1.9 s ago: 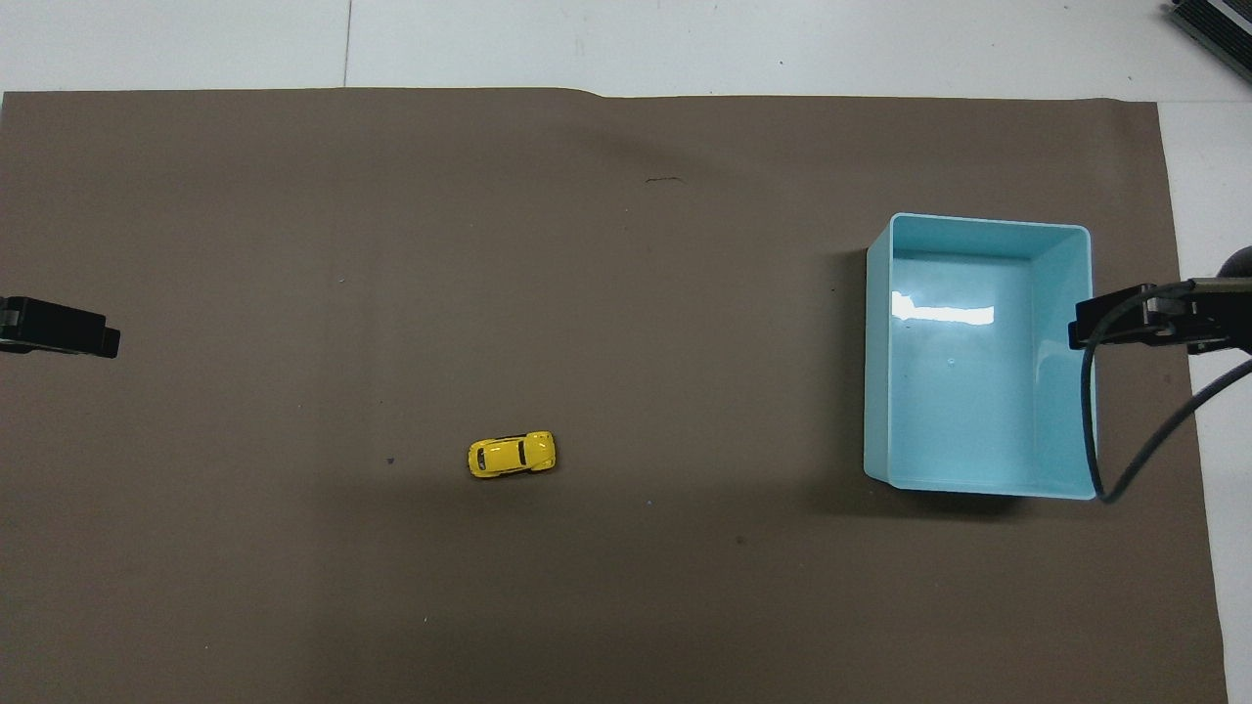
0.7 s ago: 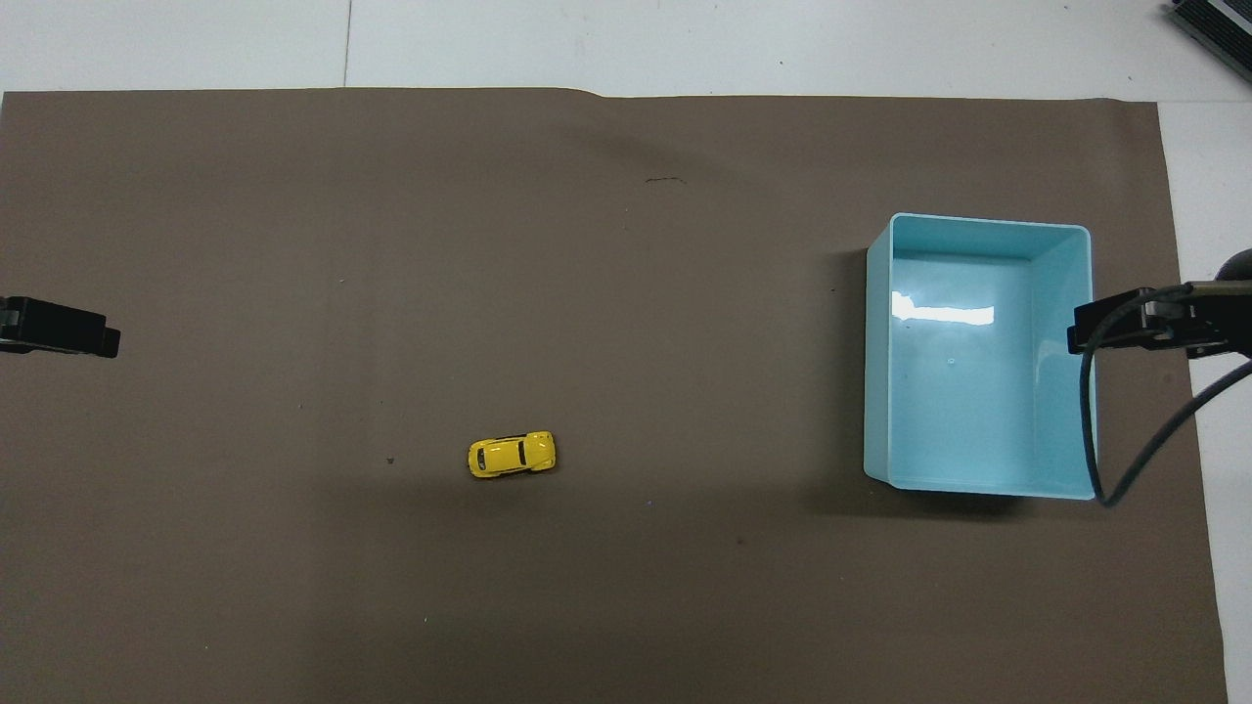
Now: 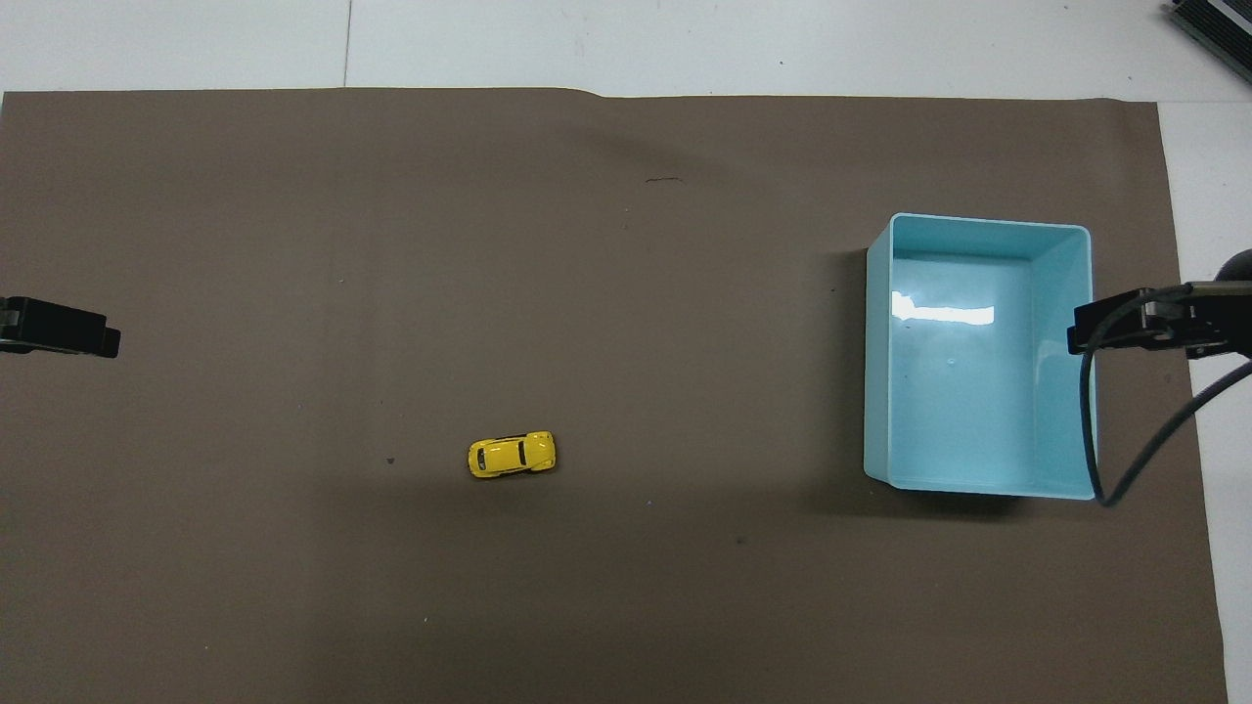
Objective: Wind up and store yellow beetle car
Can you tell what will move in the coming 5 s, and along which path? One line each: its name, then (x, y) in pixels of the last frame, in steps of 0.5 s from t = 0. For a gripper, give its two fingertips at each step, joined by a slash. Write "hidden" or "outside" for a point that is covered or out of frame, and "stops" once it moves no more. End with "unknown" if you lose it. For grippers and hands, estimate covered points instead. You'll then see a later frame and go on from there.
robot's left gripper: (104, 341)/outside (110, 340)/outside (115, 335)/outside (128, 329)/(26, 400) (178, 388)/(126, 495) (245, 401)/(245, 502) (325, 407)/(346, 496) (378, 419)/(414, 502) (475, 437)/(501, 507) (495, 430)/(520, 498) (497, 428)/(522, 494)

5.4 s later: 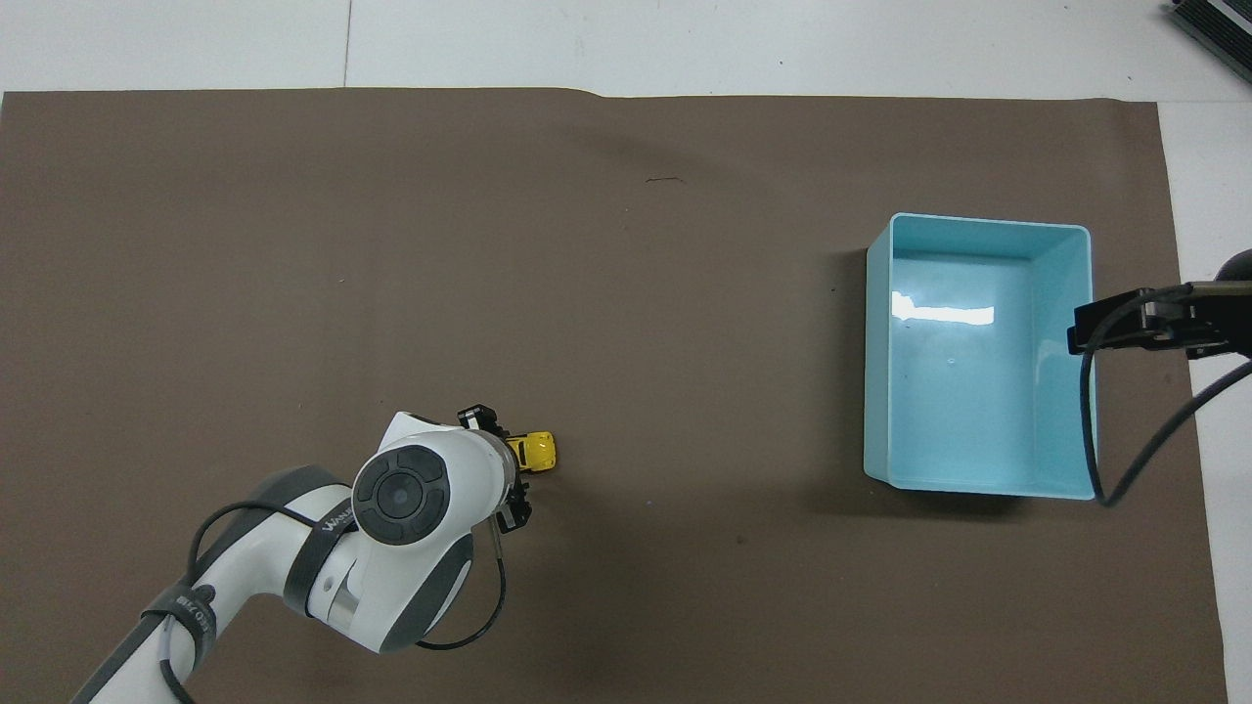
yellow beetle toy car: (513, 454) (513, 454) (488, 456) (457, 460) (450, 461) (500, 448) (657, 407) (786, 369) (818, 360) stops
robot's left gripper: (501, 435)/(520, 484) (503, 439)/(515, 469) (478, 441)/(491, 470) (434, 446)/(447, 475) (434, 446)/(447, 475) (425, 431)/(452, 491) (423, 429)/(451, 493) (367, 368)/(401, 432) (366, 320)/(390, 394) (342, 268)/(335, 352) (305, 239)/(265, 317)
robot's right gripper: (1189, 344)/(1079, 341) (1189, 344)/(1079, 341) (1189, 344)/(1079, 341) (1190, 344)/(1079, 341) (1190, 344)/(1079, 341) (1190, 344)/(1079, 341) (1190, 344)/(1079, 341) (1190, 344)/(1080, 341) (1191, 344)/(1080, 340) (1191, 344)/(1080, 340) (1162, 337)/(1056, 330)

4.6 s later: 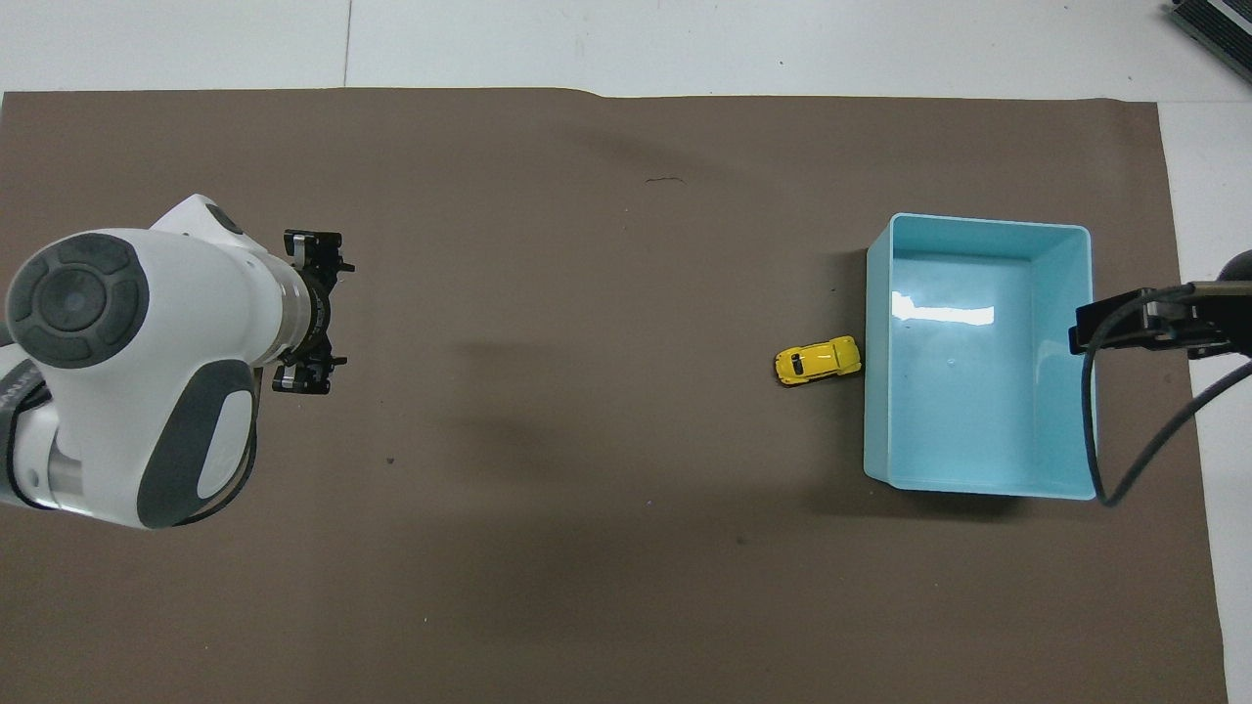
yellow beetle toy car: (818, 360) (818, 360) (818, 360) (818, 360) (818, 360) (818, 360) hidden hidden hidden (792, 354) (816, 330)
robot's left gripper: (337, 261)/(327, 346) (299, 240)/(254, 315) (286, 267)/(209, 315) (246, 303)/(153, 321) (185, 320)/(79, 329) (103, 323)/outside (93, 328)/outside (113, 338)/outside (121, 354)/(1, 352) stops
robot's right gripper: (1190, 344)/(1080, 340) (1153, 336)/(1048, 327) (1065, 351)/(969, 313) (1014, 358)/(942, 294) (933, 364)/(891, 288) (875, 362)/(851, 288) (826, 387)/(807, 321) (821, 393)/(806, 342) (806, 383)/(796, 349) (789, 363)/(779, 326) (841, 342)/(817, 306)

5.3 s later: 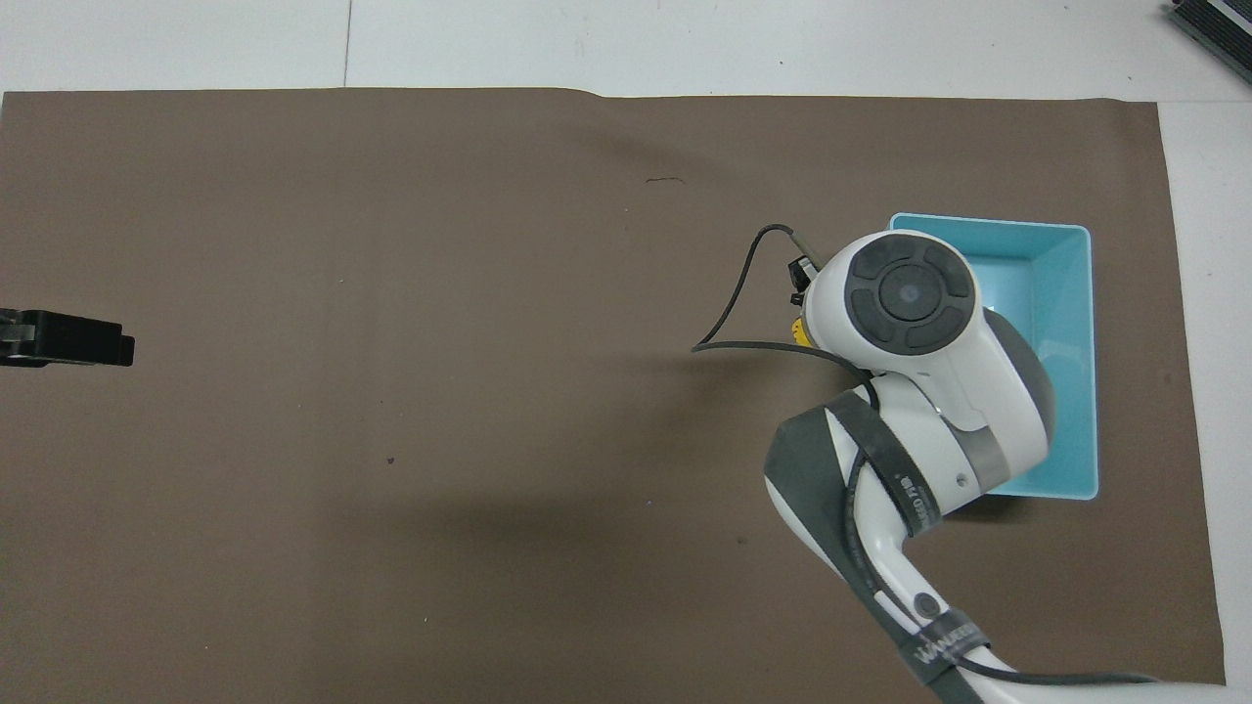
yellow beetle toy car: (831, 315) (962, 280) (1025, 280) (1027, 298) (1015, 319) (992, 339) (958, 368) (946, 377) stops
robot's right gripper: (890, 324)/(858, 293) (979, 302)/(936, 284) (1055, 294)/(1009, 289) (1054, 309)/(1009, 308) (1040, 329)/(999, 331) (988, 367)/(951, 366) (973, 384)/(937, 383) (964, 386)/(929, 385) (997, 370)/(929, 368) (1040, 333)/(966, 330) (1108, 308)/(1022, 306)

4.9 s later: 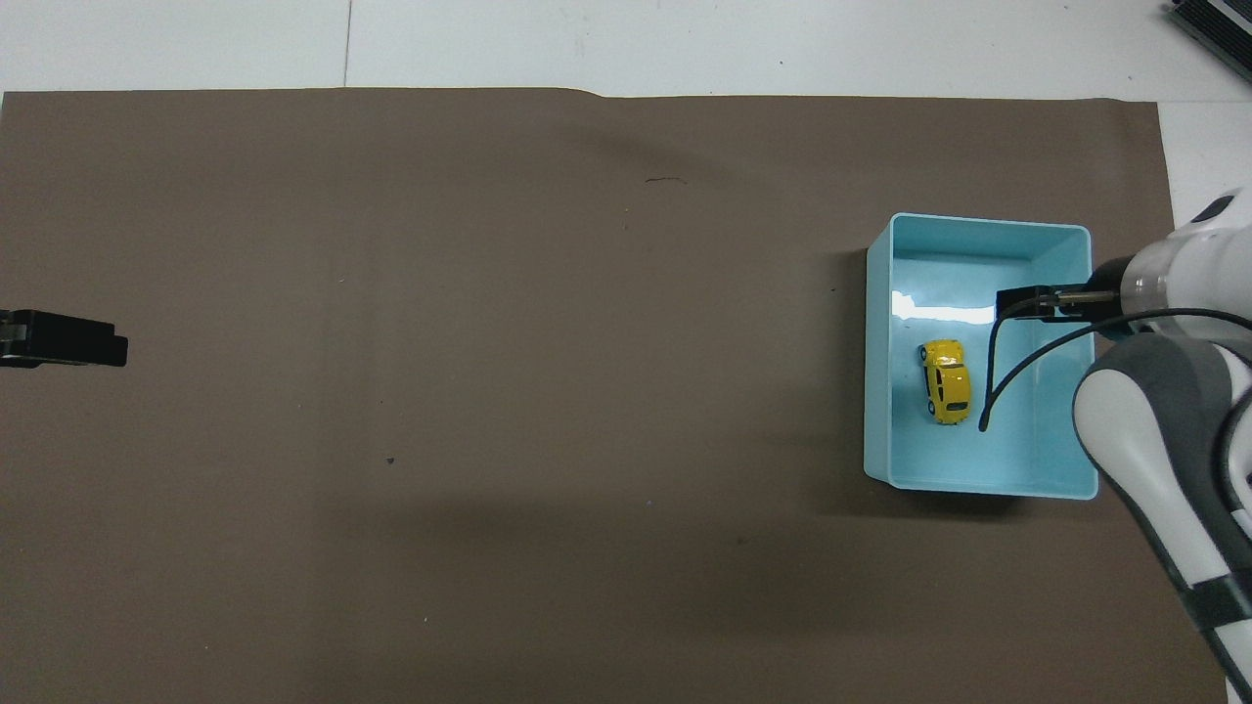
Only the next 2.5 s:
robot's right gripper: (1087, 308)/(1004, 308) (1176, 323)/(1079, 310) (1153, 334)/(1049, 318) (1203, 338)/(1091, 325) stops

